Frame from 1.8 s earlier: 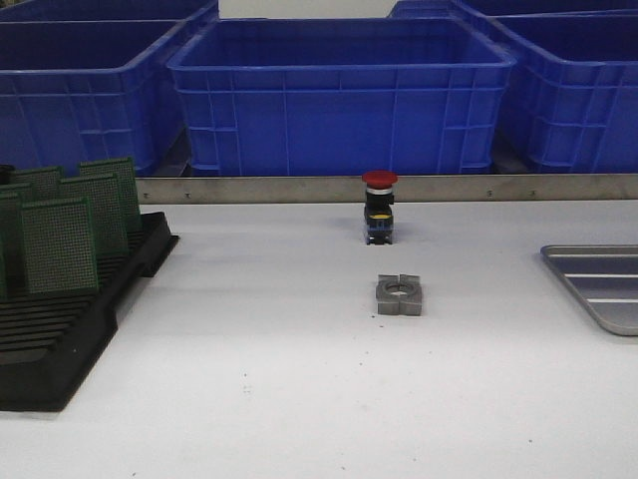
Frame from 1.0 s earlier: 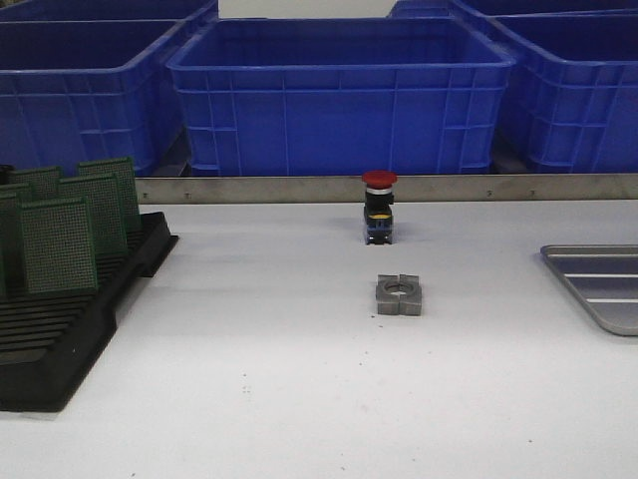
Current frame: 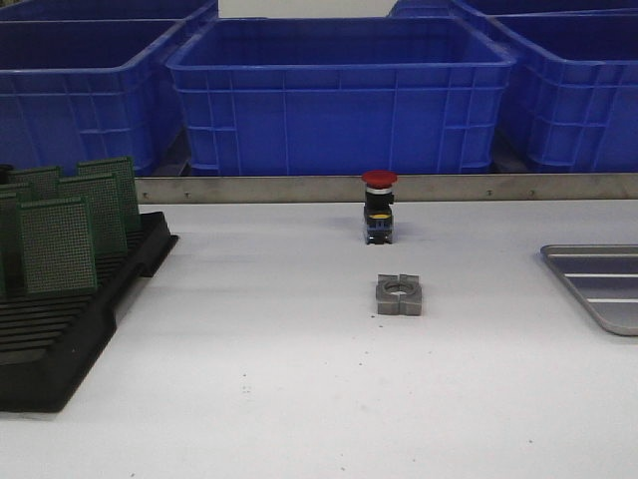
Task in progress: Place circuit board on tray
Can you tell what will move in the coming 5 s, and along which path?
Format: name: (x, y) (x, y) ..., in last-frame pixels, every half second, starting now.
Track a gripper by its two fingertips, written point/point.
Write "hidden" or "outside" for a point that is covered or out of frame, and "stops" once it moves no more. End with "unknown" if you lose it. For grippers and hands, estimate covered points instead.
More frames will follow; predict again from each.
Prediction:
green perforated circuit board: (58, 245) (58, 245) (58, 245) (58, 245) (58, 245) (53, 246) (68, 212) (138, 122) (232, 78) (322, 80) (374, 81)
robot's left gripper: outside outside (3, 160)/outside (35, 196)/outside (49, 223)/(13, 261) (53, 257)/(37, 274) (48, 255)/(47, 257) (118, 137)/(117, 137) (299, 89)/(299, 89) (364, 92)/(364, 93) (363, 92)/(362, 92)

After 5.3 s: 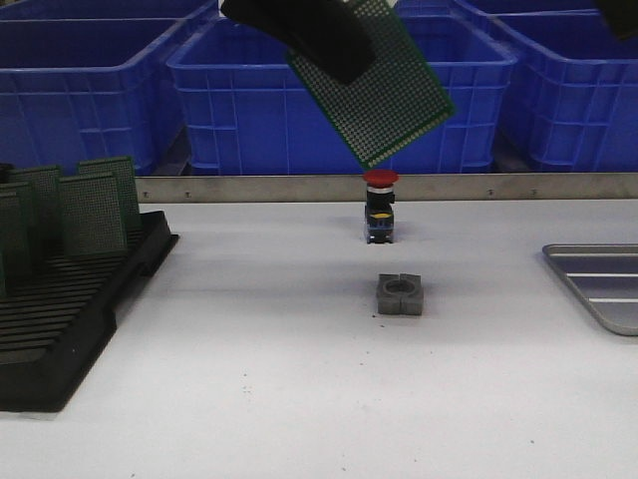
green perforated circuit board: (371, 81) (371, 81) (403, 75) (436, 69) (469, 63) (634, 142) (627, 228) (625, 256) (611, 292) stops
robot's left gripper: (360, 92)/(360, 92) (360, 92)/(360, 92) (360, 92)/(360, 92) (362, 89)/(359, 94) (368, 79)/(354, 103) (370, 77)/(357, 100) (371, 76)/(358, 99) (374, 73)/(362, 95) (375, 72)/(363, 94) (222, 62)/(202, 91) (72, 132)/(44, 166)
robot's right gripper: (611, 2)/outside (437, 47)/(456, 59) (390, 120)/(402, 123) (391, 118)/(391, 118) (496, 98)/(496, 98) outside outside outside outside outside outside

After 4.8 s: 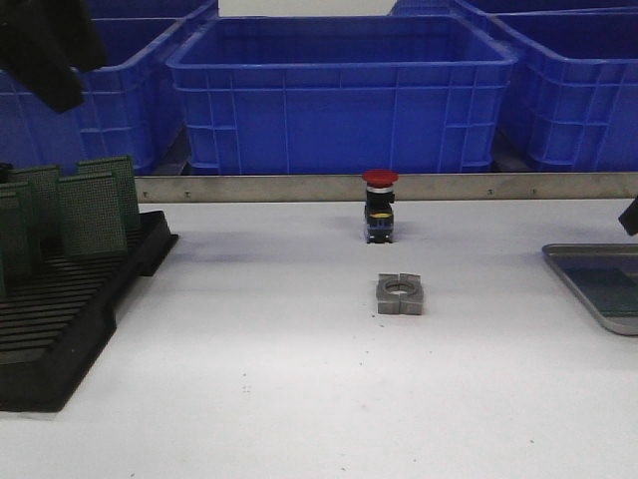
green perforated circuit board: (92, 216) (92, 216) (92, 216) (92, 195) (92, 175) (231, 115) (363, 60) stops
robot's left gripper: (96, 91)/(71, 124) (71, 169)/(42, 204) (86, 203)/(61, 239) (76, 223)/(72, 229) (74, 187)/(74, 188) (181, 55)/(181, 56) (333, 70)/(333, 70) stops
robot's right gripper: outside outside outside outside outside outside outside (579, 117)/(595, 137) (477, 36)/(483, 46) (407, 42)/(412, 51) (372, 81)/(375, 84)

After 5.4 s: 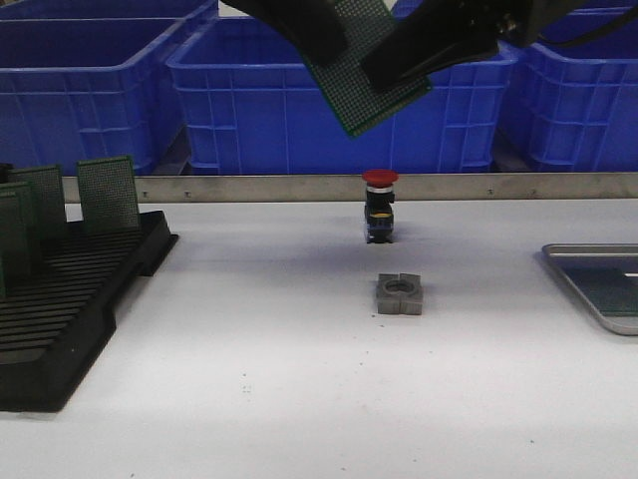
green perforated circuit board: (362, 64) (410, 53) (623, 111) (622, 206) (616, 259) (606, 284) stops
robot's left gripper: (336, 68)/(334, 74) (340, 60)/(333, 80) (340, 60)/(333, 80) (340, 60)/(333, 80) (340, 60)/(333, 80) (340, 60)/(333, 80) (332, 22)/(337, 36) outside outside outside outside
robot's right gripper: (373, 84)/(373, 84) (427, 72)/(427, 72) outside outside outside outside outside (582, 5)/(622, 19) outside outside outside

